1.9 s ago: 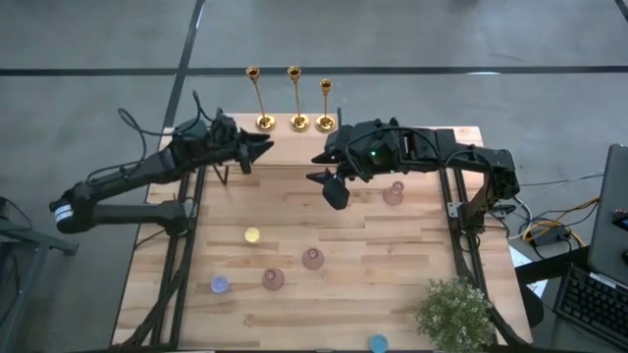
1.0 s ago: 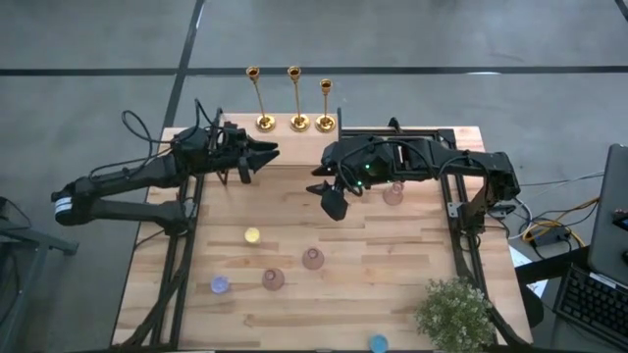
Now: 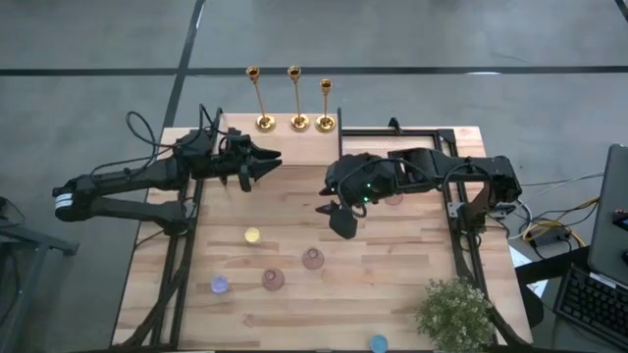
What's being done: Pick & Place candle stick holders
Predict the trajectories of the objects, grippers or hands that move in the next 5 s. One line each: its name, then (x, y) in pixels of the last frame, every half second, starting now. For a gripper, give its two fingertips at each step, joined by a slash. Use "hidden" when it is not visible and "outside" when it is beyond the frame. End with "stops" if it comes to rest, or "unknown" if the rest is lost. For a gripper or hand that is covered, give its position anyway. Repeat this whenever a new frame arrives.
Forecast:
robot's left gripper: (279, 153)/(280, 160) (286, 165)/(286, 172) (287, 184)/(284, 189) (284, 208)/(278, 215) (282, 215)/(277, 222) stops
robot's right gripper: (316, 210)/(319, 196) (340, 247)/(341, 232) (372, 300)/(369, 283) (374, 323)/(374, 308) (377, 335)/(377, 322) (379, 340)/(380, 329) (378, 340)/(378, 331) (377, 339)/(377, 331) (377, 338)/(377, 332) (381, 340)/(381, 334) (380, 339)/(380, 336)

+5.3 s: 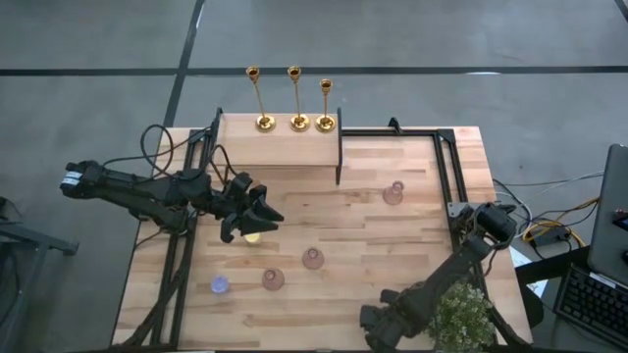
blue candle: hidden hidden (339, 283) (335, 224) (336, 172) (331, 160) (327, 147) (326, 142) (325, 140) (323, 141) hidden
robot's left gripper: (282, 217)/(277, 225) (282, 217)/(276, 225) (256, 197)/(250, 206) (239, 170)/(238, 179) (232, 160)/(233, 169) (228, 158)/(230, 169) stops
robot's right gripper: (380, 336)/(380, 336) (366, 317)/(366, 317) (345, 275)/(345, 275) (341, 215)/(341, 215) (346, 152)/(346, 152) (331, 141)/(331, 141) (332, 140)/(332, 140) (333, 136)/(333, 136) (331, 134)/(332, 134) (329, 134)/(333, 132) (320, 148)/(324, 146)

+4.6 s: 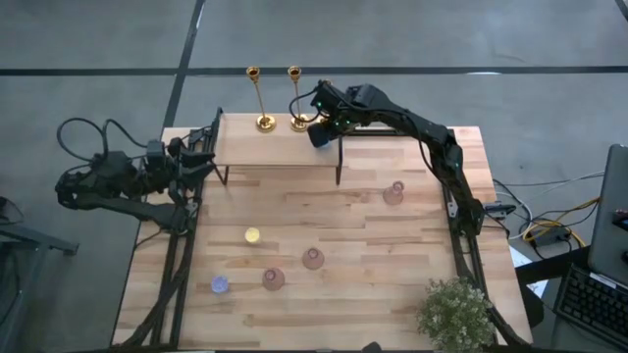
robot's left gripper: (226, 159)/(227, 169) (226, 160)/(228, 170) (226, 160)/(228, 170) (226, 160)/(228, 170) (226, 160)/(228, 170) (227, 160)/(228, 170) (230, 162)/(232, 171) (233, 164)/(235, 173) stops
robot's right gripper: (328, 135)/(333, 133) (317, 151)/(319, 150) (318, 154)/(318, 154) (319, 152)/(319, 152) (310, 156)/(310, 156) (303, 167)/(303, 167) (297, 180)/(297, 180) (295, 184)/(296, 184) (295, 190)/(295, 190) (296, 195)/(296, 195) (307, 204)/(307, 204)

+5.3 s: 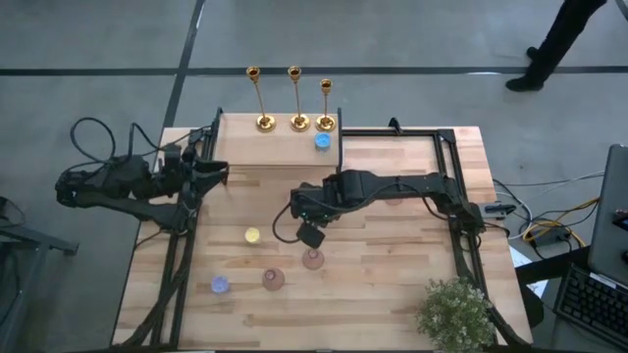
yellow candle: (252, 235) (252, 235) (252, 235) hidden hidden hidden hidden hidden (284, 187) hidden hidden
robot's left gripper: (238, 168)/(239, 176) (244, 211)/(247, 219) (249, 225)/(250, 235) (245, 237)/(244, 248) (250, 237)/(248, 247) (250, 241)/(250, 243) (251, 243)/(251, 245) (254, 239)/(254, 239) (277, 194)/(277, 194) (293, 153)/(293, 153) (295, 148)/(295, 149)
robot's right gripper: (313, 215)/(313, 215) (307, 214)/(307, 214) (298, 197)/(298, 197) (298, 182)/(298, 182) (297, 183)/(298, 182) (298, 182)/(298, 182) (298, 181)/(298, 181) (296, 178)/(296, 178) (308, 157)/(308, 157) (311, 155)/(311, 155) (313, 156)/(313, 156)

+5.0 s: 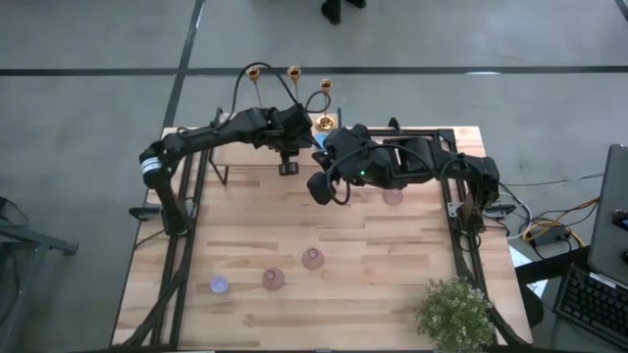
purple candle: (220, 284) (220, 284) (220, 284) (220, 284) (220, 284) hidden hidden hidden hidden (223, 269) (255, 220)
robot's left gripper: (295, 148)/(295, 149) (298, 143)/(298, 146) (284, 144)/(286, 149) (252, 172)/(253, 178) (237, 237)/(237, 243) (231, 285)/(232, 291) (222, 292)/(224, 297) (221, 296)/(222, 301) (221, 296)/(221, 297) (222, 279)/(222, 279) (253, 221)/(253, 221)
robot's right gripper: (313, 156)/(313, 156) (314, 153)/(314, 153) (314, 153)/(314, 153) (315, 153)/(315, 153) (319, 159)/(319, 159) (320, 163)/(320, 163) (319, 165)/(319, 165) (319, 165)/(319, 165) (319, 165)/(319, 164) (319, 165)/(319, 165) (320, 174)/(320, 174)

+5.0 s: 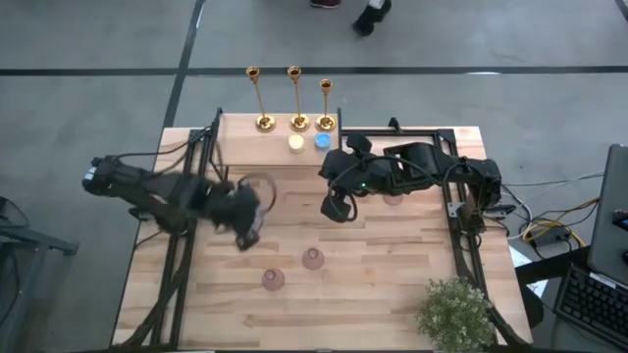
purple candle: (255, 220) hidden hidden hidden hidden (270, 141) stops
robot's left gripper: (253, 221)/(253, 221) (271, 157)/(271, 157) (270, 146)/(270, 146) (270, 143)/(272, 146) (264, 135)/(268, 139) (260, 136)/(263, 141) (257, 159)/(258, 160) (230, 165)/(231, 166) (211, 167)/(211, 168) (212, 175)/(212, 176) (209, 176)/(209, 176)
robot's right gripper: (320, 174)/(320, 174) (320, 180)/(320, 180) (320, 180)/(320, 180) (320, 179)/(320, 179) (321, 180)/(321, 179) (325, 184)/(325, 184) (312, 195)/(312, 195) (296, 214)/(296, 214) (298, 217)/(298, 217) (321, 211)/(321, 211) (343, 199)/(343, 199)

